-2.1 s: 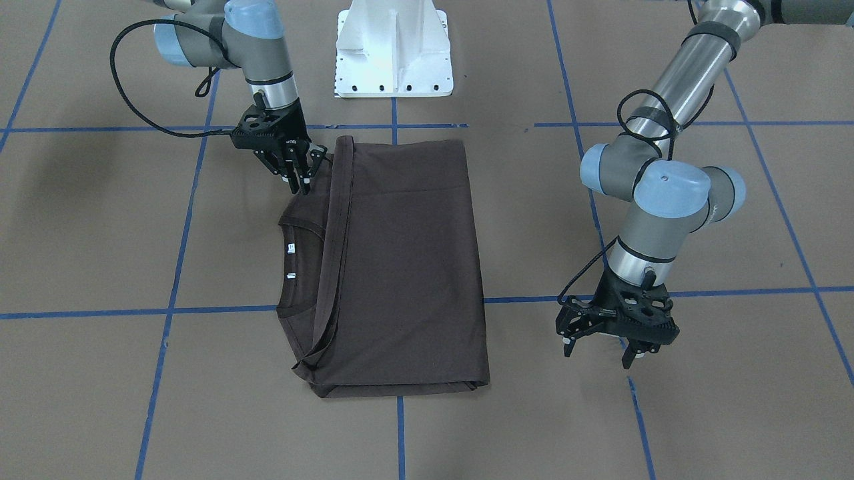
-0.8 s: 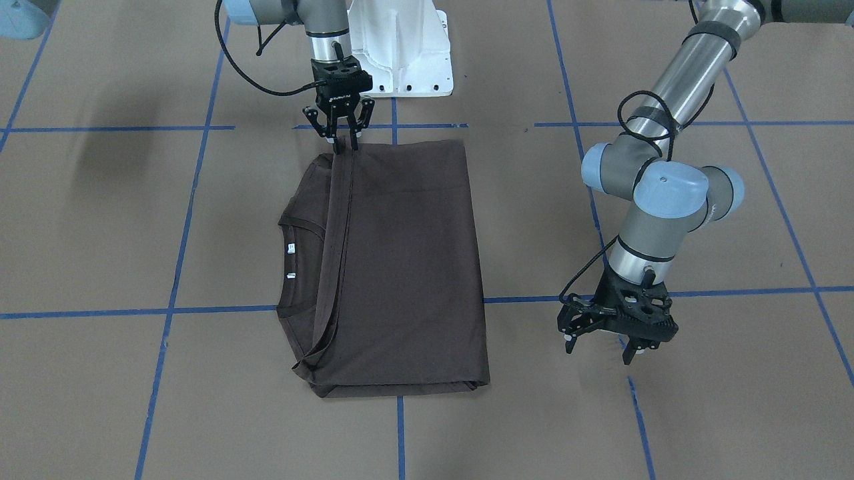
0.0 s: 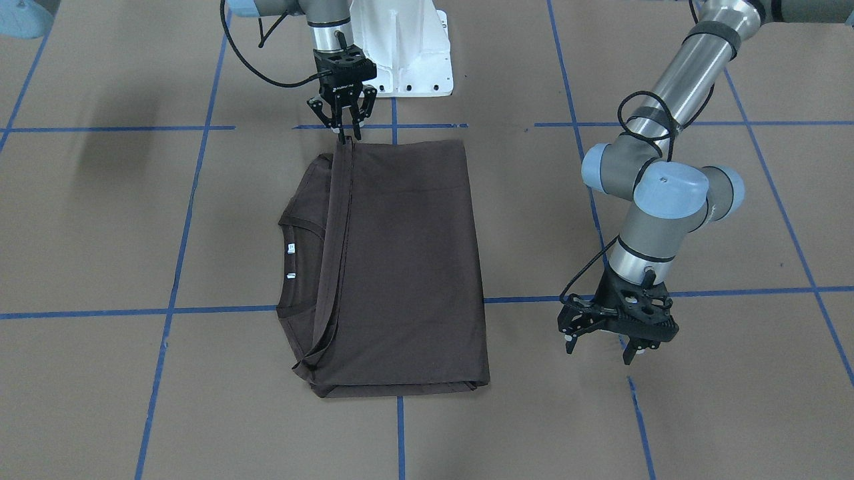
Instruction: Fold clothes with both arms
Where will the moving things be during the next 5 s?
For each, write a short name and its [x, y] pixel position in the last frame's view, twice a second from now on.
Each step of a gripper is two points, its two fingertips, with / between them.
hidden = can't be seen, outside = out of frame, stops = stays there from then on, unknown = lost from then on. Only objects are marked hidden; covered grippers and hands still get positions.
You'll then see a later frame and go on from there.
robot's left gripper: [623, 362]/[570, 351] [622, 362]/[570, 351] [622, 362]/[569, 351] [620, 361]/[568, 350] [620, 361]/[567, 350] [603, 349]/[551, 337] [532, 243]/[490, 231] [484, 162]/[453, 157] [461, 140]/[441, 140] [453, 138]/[437, 138] [451, 137]/[434, 138]
robot's right gripper: [358, 141]/[344, 145] [358, 139]/[345, 142] [348, 145]/[348, 145] [322, 147]/[322, 147] [308, 145]/[307, 145] [333, 131]/[298, 136] [318, 137]/[276, 145] [309, 145]/[267, 152] stops

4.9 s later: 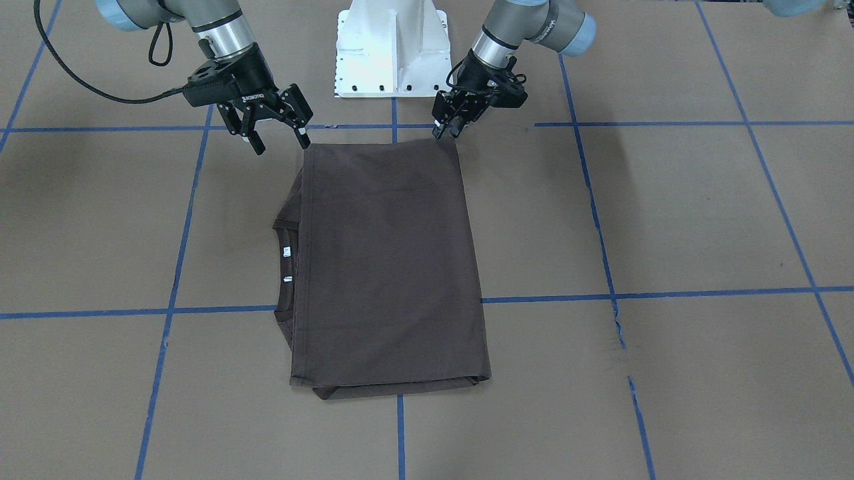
robot's left gripper: [451, 137]/[435, 138] [451, 139]/[435, 139] [446, 139]/[434, 140] [440, 140]/[440, 140] [439, 139]/[439, 139] [438, 137]/[437, 137] stops
robot's right gripper: [306, 148]/[265, 154] [306, 149]/[264, 155] [306, 149]/[264, 155] [306, 149]/[264, 155] [303, 156]/[265, 156] [320, 158]/[291, 149] [319, 167]/[293, 157] [319, 171]/[294, 163] [320, 176]/[296, 168] [323, 176]/[304, 170] [322, 177]/[306, 172]

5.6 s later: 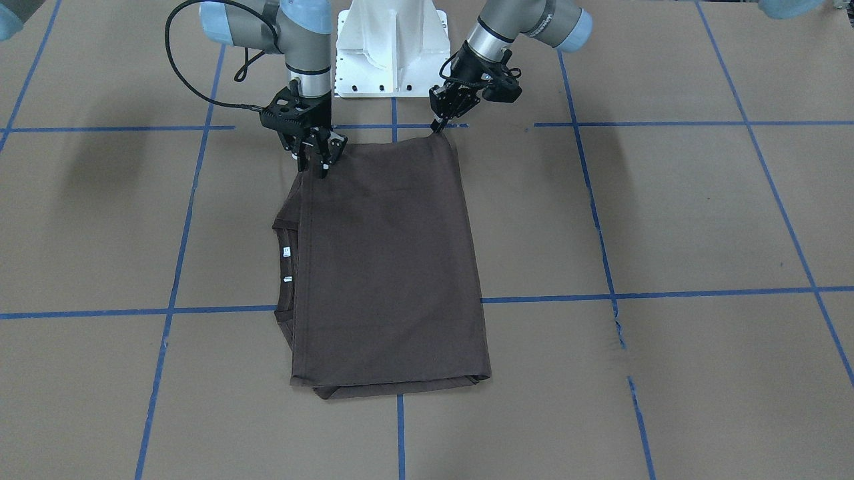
dark brown T-shirt: [386, 267] [386, 267] [386, 264] [386, 261] [390, 235] [395, 207] [398, 202] [399, 229] [400, 251] stops
robot's left gripper: [434, 132]/[434, 132] [434, 132]/[434, 132] [434, 132]/[433, 132] [431, 122]/[431, 122] [431, 75]/[430, 75] [440, 46]/[439, 46] [442, 96]/[441, 96] [458, 202]/[457, 202] [473, 287]/[472, 287] [484, 312]/[483, 312] [506, 306]/[477, 305]
robot's right gripper: [323, 177]/[303, 171] [321, 178]/[303, 172] [314, 176]/[312, 176] [317, 170]/[316, 170] [315, 132]/[315, 132] [312, 98]/[312, 98] [323, 141]/[322, 141] [332, 215]/[331, 215] [334, 269]/[333, 269] [326, 282]/[324, 281] [344, 285]/[316, 276]

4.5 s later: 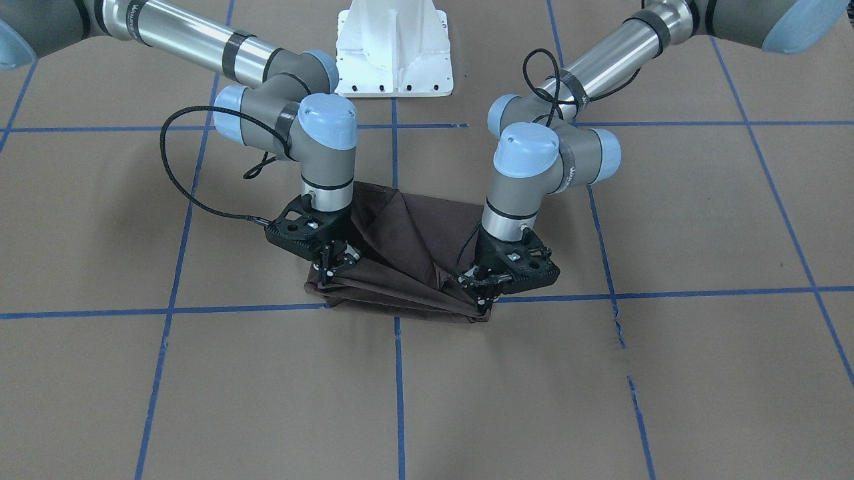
robot's left gripper: [483, 311]/[483, 312] [503, 307]/[476, 307] [542, 296]/[492, 288] [542, 294]/[493, 285] stops
robot's right gripper: [326, 281]/[325, 281] [341, 286]/[315, 278] [380, 255]/[331, 245] [406, 207]/[357, 204] [423, 199]/[380, 197] [413, 208]/[393, 207] [409, 204]/[388, 202] [398, 206]/[395, 206] [387, 224]/[386, 224] [364, 269]/[364, 269] [336, 310]/[336, 310]

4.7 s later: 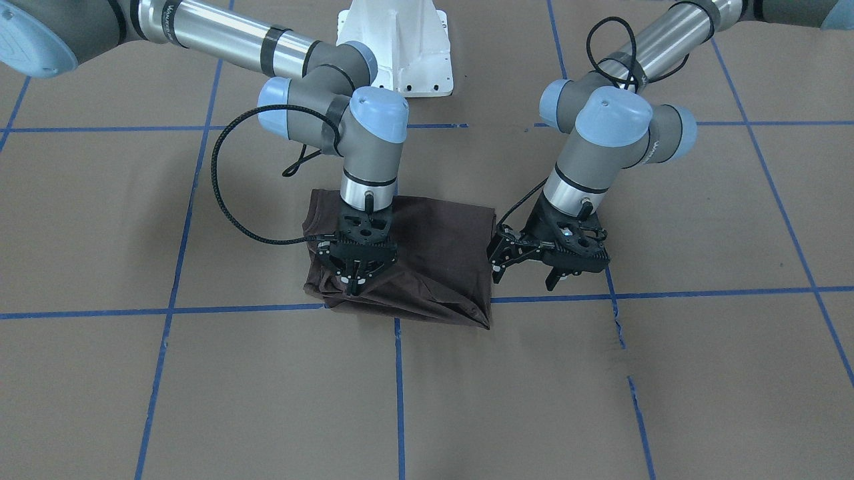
dark brown T-shirt: [400, 257] [398, 260] [396, 263] [393, 265] [391, 266] [389, 267] [396, 273] [406, 282] [417, 291] stops
robot's left gripper: [546, 288]/[497, 281] [547, 288]/[498, 281] [544, 286]/[496, 280] [503, 292]/[457, 291] [475, 311]/[445, 315] [460, 302]/[431, 307] [461, 317]/[442, 321] [468, 337]/[466, 338] [501, 359]/[501, 359] [541, 357]/[516, 357] [615, 303]/[562, 291]
robot's right gripper: [352, 292]/[351, 292] [327, 320]/[327, 320] [338, 327]/[313, 325] [331, 325]/[274, 324] [307, 322]/[248, 322] [300, 317]/[241, 317] [298, 316]/[240, 317] [297, 315]/[238, 316] [295, 313]/[236, 314] [281, 310]/[223, 311] [180, 308]/[116, 314]

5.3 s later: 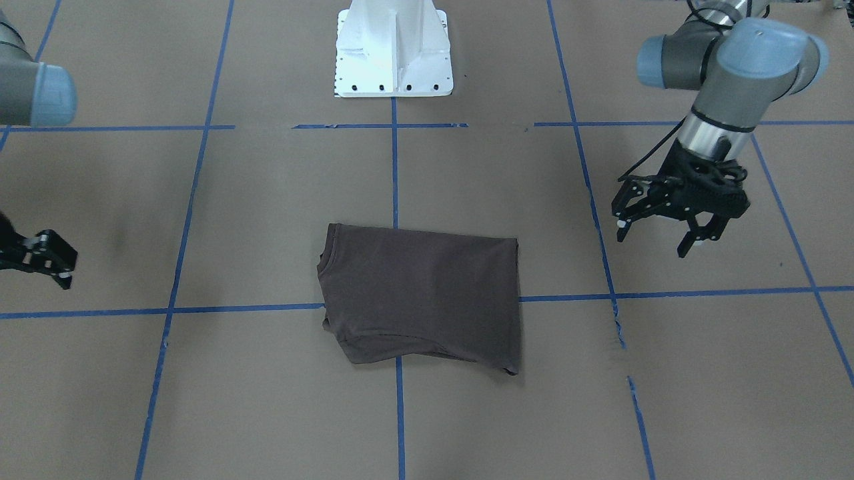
robot's left gripper: [677, 257]/[622, 242] [846, 202]/[779, 186] outside outside outside outside outside outside outside stops
robot's right gripper: [70, 285]/outside outside outside outside outside outside outside outside outside outside outside

